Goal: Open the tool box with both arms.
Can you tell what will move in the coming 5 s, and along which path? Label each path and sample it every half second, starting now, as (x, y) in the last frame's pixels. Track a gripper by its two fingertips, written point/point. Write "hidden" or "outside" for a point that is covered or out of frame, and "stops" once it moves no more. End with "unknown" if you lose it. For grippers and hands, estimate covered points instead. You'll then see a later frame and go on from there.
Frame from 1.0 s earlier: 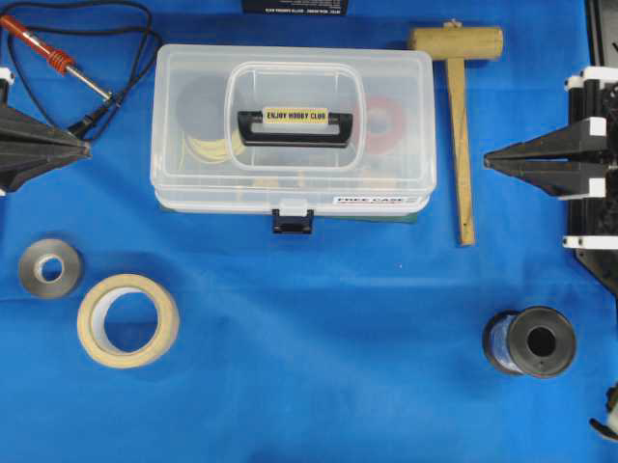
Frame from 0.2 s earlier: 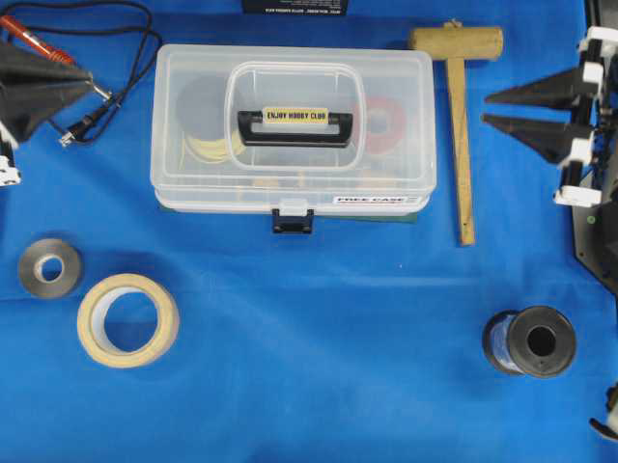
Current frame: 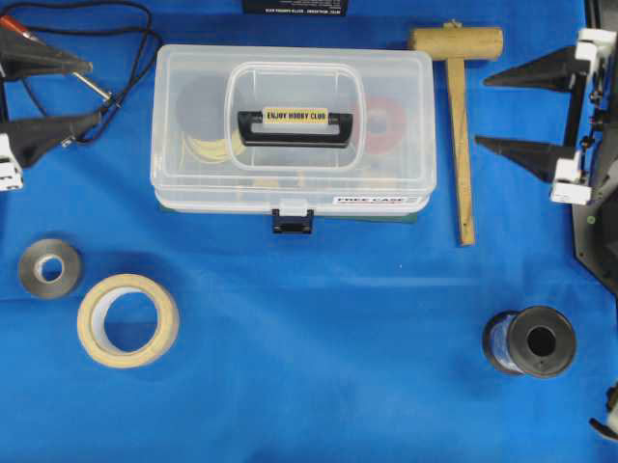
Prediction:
clear plastic tool box lid: (294, 123) (294, 123) (294, 123) (294, 122) (295, 118) (298, 110) (300, 96) (299, 75) (297, 54) (297, 37) (297, 22)
robot's left gripper: (90, 60)/(101, 123) (102, 82)/(116, 152) (136, 88)/(151, 154) (151, 91)/(165, 158) (149, 86)/(163, 153) (142, 67)/(157, 139) (137, 46)/(156, 119) (123, 5)/(151, 76) outside/(144, 40) outside/(146, 16) outside
robot's right gripper: (475, 150)/(487, 80) (462, 168)/(476, 106) (442, 169)/(456, 110) (429, 171)/(442, 111) (431, 166)/(444, 105) (441, 152)/(456, 87) (444, 129)/(464, 66) (448, 92)/(474, 30) (452, 55)/outside (453, 25)/outside outside

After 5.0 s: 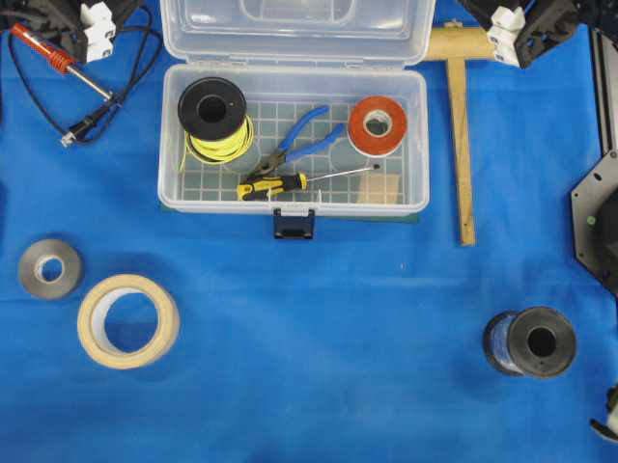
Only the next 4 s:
robot's left gripper: outside outside outside outside/(129, 19) (149, 77)/(163, 148) (127, 94)/(137, 166) (80, 119)/(84, 191) (77, 129)/(79, 201) (77, 129)/(79, 201)
robot's right gripper: outside outside (506, 9)/outside (492, 33)/outside (451, 171)/(464, 108) (471, 190)/(480, 125) (506, 200)/(513, 137) stops

